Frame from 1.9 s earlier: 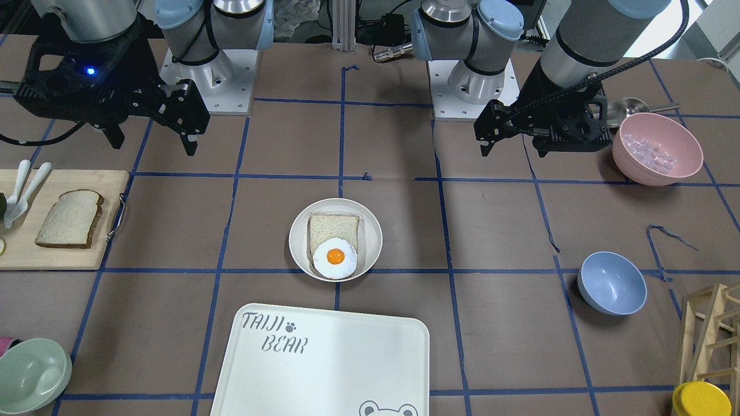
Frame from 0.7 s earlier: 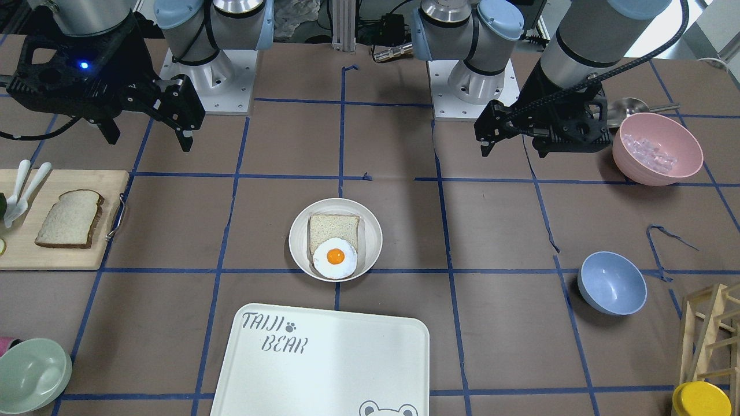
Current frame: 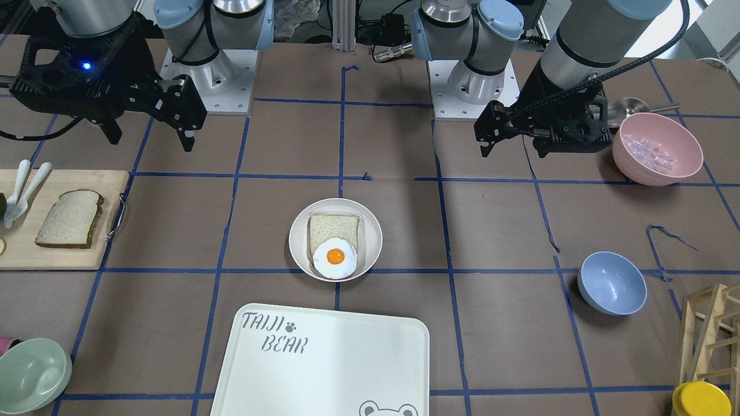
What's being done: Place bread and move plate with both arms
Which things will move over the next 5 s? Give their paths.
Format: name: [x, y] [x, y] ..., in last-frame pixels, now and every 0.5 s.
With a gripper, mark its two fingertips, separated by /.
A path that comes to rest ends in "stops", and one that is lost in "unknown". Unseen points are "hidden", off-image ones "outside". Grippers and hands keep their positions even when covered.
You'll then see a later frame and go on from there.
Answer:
robot's right gripper: [189, 147]/[122, 140] [188, 148]/[122, 141] [190, 152]/[125, 145] [190, 155]/[126, 148] [170, 161]/[105, 152] [109, 171]/[50, 155] [94, 206]/[45, 195] [102, 221]/[57, 215] [99, 222]/[71, 218] [102, 219]/[79, 216] [101, 218]/[82, 216]

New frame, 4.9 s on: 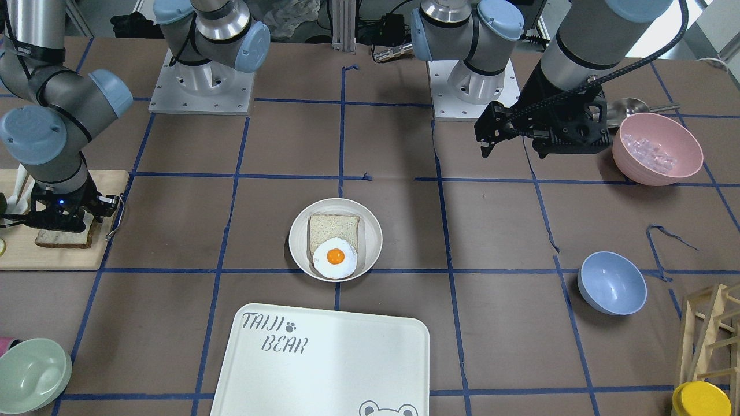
brown-crusted bread slice: [69, 218] [68, 218] [65, 218] [59, 219] [52, 221] [97, 219] [234, 211] [294, 215] [324, 221] [326, 226] [332, 232]
robot's right gripper: [101, 218]/[82, 216] [96, 216]/[90, 215] [88, 214]/[85, 214] [72, 209]/[69, 208] [57, 203]/[55, 202] [109, 208]/[106, 207] [257, 195]/[254, 195] [336, 198]/[334, 197] [348, 211]/[346, 210] [347, 214]/[345, 213] [351, 219]/[346, 217]

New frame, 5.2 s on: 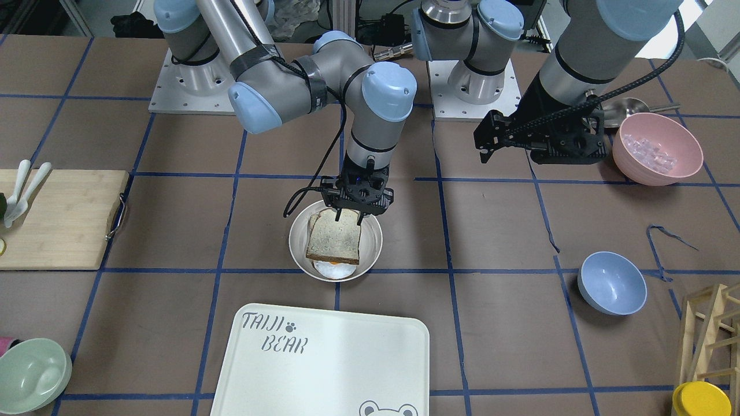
brown-crusted bread slice: [334, 235] [334, 235] [334, 235] [334, 235] [334, 235] [334, 235] [334, 235] [331, 237] [327, 240] [324, 268] [320, 313]
round white plate: [335, 239] [335, 239] [335, 239] [335, 239] [335, 239] [335, 239] [335, 239] [333, 242] [332, 245] [329, 272] [326, 316]
pale square bread slice: [334, 236] [334, 236] [334, 236] [334, 236] [334, 236] [334, 236] [334, 236] [332, 238] [329, 241] [327, 268] [323, 312]
fried egg: [335, 258] [335, 258] [335, 258] [335, 258] [335, 258] [335, 258] [335, 258] [334, 262] [333, 266] [331, 296] [327, 343]
robot's left gripper: [535, 160]/[484, 159] [532, 162]/[483, 161] [517, 191]/[469, 190] [455, 220]/[412, 223] [416, 239]/[375, 240] [403, 247]/[367, 246] [386, 249]/[369, 248] [373, 248]/[368, 247] [374, 246]/[371, 246] [384, 253]/[382, 252] [386, 300]/[384, 300]
robot's right gripper: [354, 220]/[337, 217] [310, 211]/[262, 203] [235, 182]/[177, 178] [216, 186]/[152, 184] [207, 172]/[139, 172] [198, 164]/[129, 166] stops

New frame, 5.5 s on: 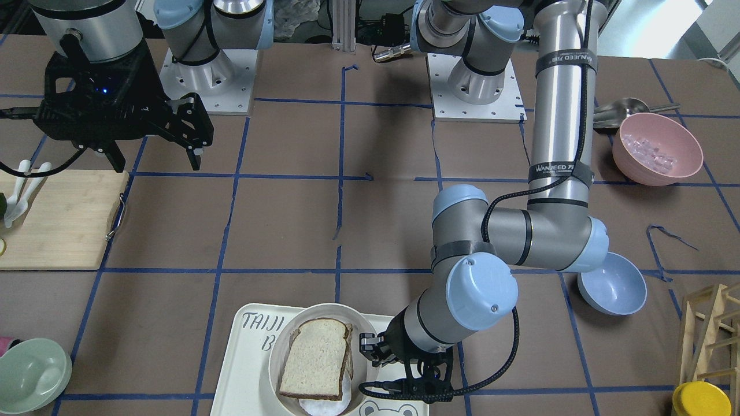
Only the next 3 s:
brown-crusted bread slice: [316, 359] [312, 367] [309, 375] [306, 382] stops
round white plate: [324, 362] [320, 368] [317, 374] [313, 379] stops
pale square bread slice: [320, 357] [316, 363] [312, 369] [309, 374] stops
robot's left gripper: [378, 363]/[376, 362] [373, 382]/[369, 381] [412, 374]/[371, 371] [492, 304]/[441, 306] [539, 205]/[487, 208] [531, 160]/[481, 162] [530, 152]/[480, 153]

